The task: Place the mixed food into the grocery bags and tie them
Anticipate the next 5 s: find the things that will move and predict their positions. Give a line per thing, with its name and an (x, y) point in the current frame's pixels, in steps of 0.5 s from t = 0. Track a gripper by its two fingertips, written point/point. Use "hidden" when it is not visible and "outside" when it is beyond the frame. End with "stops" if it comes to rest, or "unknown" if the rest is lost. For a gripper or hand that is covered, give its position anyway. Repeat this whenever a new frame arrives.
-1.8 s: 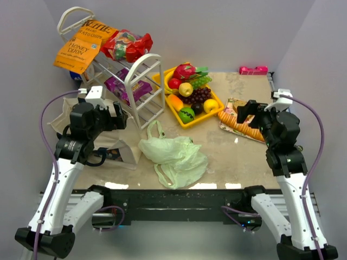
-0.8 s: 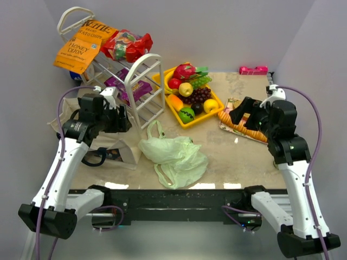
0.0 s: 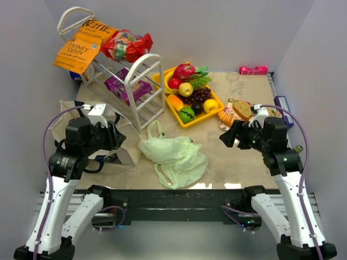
beige canvas tote bag: (98, 135) (97, 135) (114, 136) (130, 137) (146, 137) (161, 135) (165, 135) (165, 134) (169, 135) (176, 138) (177, 139)
light green plastic bag: (175, 158) (175, 158) (188, 162) (202, 166) (216, 167) (229, 165) (233, 164) (233, 164) (237, 164) (244, 163) (245, 163)
robot's left gripper: (119, 136)/(126, 136) (108, 129)/(123, 129) (135, 142)/(135, 142) (153, 143)/(153, 143) (186, 143)/(186, 143) (198, 128)/(211, 132) (137, 107)/(157, 112) (121, 122)/(140, 124) (127, 126)/(127, 126) (119, 108)/(141, 112) (82, 52)/(107, 52)
robot's right gripper: (221, 136)/(236, 136) (219, 137)/(235, 137) (220, 138)/(234, 138) (217, 137)/(231, 137) (215, 132)/(229, 134) (215, 127)/(228, 131) (200, 128)/(214, 128) (195, 125)/(210, 126) (215, 125)/(215, 125) (218, 130)/(219, 130) (216, 131)/(216, 131)

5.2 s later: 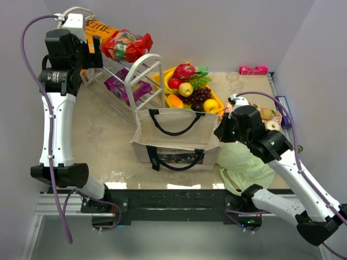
orange potato chip bag: (85, 46) (84, 45) (83, 44) (74, 44) (55, 51) (61, 60) (108, 55) (152, 83) (177, 106) (179, 120) (172, 130)
robot's left gripper: (74, 53)/(99, 54) (70, 56)/(93, 58) (77, 54)/(93, 56) (78, 55)/(78, 55) (46, 51)/(46, 51) (48, 51)/(48, 51) (100, 53)/(100, 53) (135, 73)/(135, 73) (167, 96)/(167, 96) (176, 109)/(176, 109) (167, 126)/(171, 135)

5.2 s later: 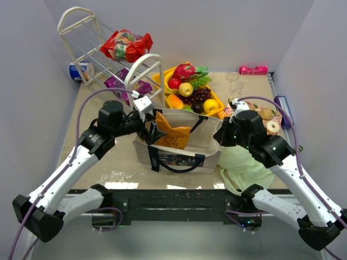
red candy bag: (126, 46) (126, 46) (127, 46) (127, 46) (128, 46) (129, 44) (121, 37) (163, 86) (183, 129) (184, 140) (185, 142)
robot's left gripper: (156, 118)/(166, 133) (94, 59)/(115, 61) (95, 45)/(111, 44) (99, 48)/(112, 45) (106, 47)/(113, 44) (112, 45)/(112, 45) (99, 25)/(99, 25) (150, 67)/(150, 67) (183, 120)/(183, 120) (179, 115)/(185, 130) (178, 125)/(185, 140)

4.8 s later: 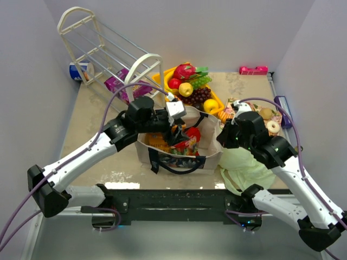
purple candy bag: (128, 87) (128, 87) (128, 87) (128, 87) (128, 87) (127, 87) (103, 93) (104, 98) (129, 102) (149, 107) (170, 125)
robot's left gripper: (185, 123)/(189, 138) (138, 93)/(155, 104) (95, 94)/(105, 89) (102, 94)/(108, 87) (110, 89)/(117, 82) (115, 85)/(115, 85) (95, 86)/(95, 86) (89, 89)/(89, 89) (115, 92)/(115, 92) (138, 96)/(138, 96) (190, 134)/(190, 134)

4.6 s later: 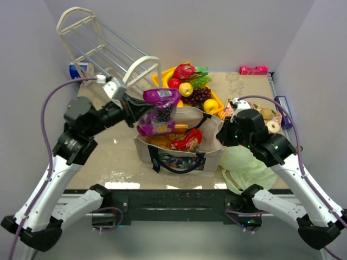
beige canvas tote bag: (179, 141) (180, 141) (180, 141) (180, 141) (170, 143) (155, 142) (140, 137) (117, 132) (103, 129) (98, 129) (98, 129)
orange potato chip bag: (166, 135) (166, 136) (166, 137) (166, 138) (157, 141) (142, 138) (128, 128) (108, 122) (96, 119) stops
red candy bag: (187, 142) (184, 142) (182, 141) (180, 141) (172, 142) (157, 140) (141, 134) (119, 131) (105, 128) stops
purple candy bag: (159, 112) (173, 129) (187, 145) (188, 147) (180, 149) (163, 148) (145, 139) (122, 136) (108, 135) (106, 135) (105, 136)
robot's left gripper: (153, 103)/(153, 103) (188, 141)/(188, 141) (173, 123)/(184, 137) (137, 121)/(155, 129) (132, 137)/(132, 137) (116, 130)/(116, 130) (98, 113)/(98, 113) (74, 107)/(75, 107) (54, 100)/(69, 93) (99, 77)/(122, 77) (158, 95)/(180, 106)
robot's right gripper: (217, 135)/(218, 135) (220, 137)/(220, 137) (219, 137)/(220, 137) (218, 137)/(219, 137) (207, 137)/(208, 137) (177, 134)/(178, 134) (157, 124)/(158, 124) (130, 133)/(130, 133) (110, 138)/(121, 131) (188, 124)/(208, 118) (217, 152)/(238, 152)

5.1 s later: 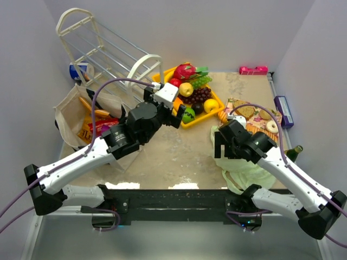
light green plastic bag: (245, 163) (229, 161) (210, 166) (206, 168) (201, 166) (193, 159) (182, 134) (179, 124) (179, 122) (178, 129) (180, 143)
robot's left gripper: (162, 96)/(183, 108) (188, 111)/(201, 130) (185, 122)/(192, 141) (188, 126)/(195, 145) (191, 140)/(195, 154) (181, 143)/(181, 143) (169, 121)/(169, 121) (165, 114)/(165, 114) (166, 113)/(166, 113) (163, 113)/(163, 113) (164, 105)/(178, 112)
robot's right gripper: (218, 153)/(240, 153) (217, 148)/(217, 148) (175, 146)/(190, 142) (207, 140)/(227, 141) (215, 152)/(234, 157) (209, 149)/(225, 154) (201, 149)/(216, 150) (198, 148)/(213, 150) (192, 143)/(203, 142) (202, 140)/(202, 139) (203, 158)/(203, 158)

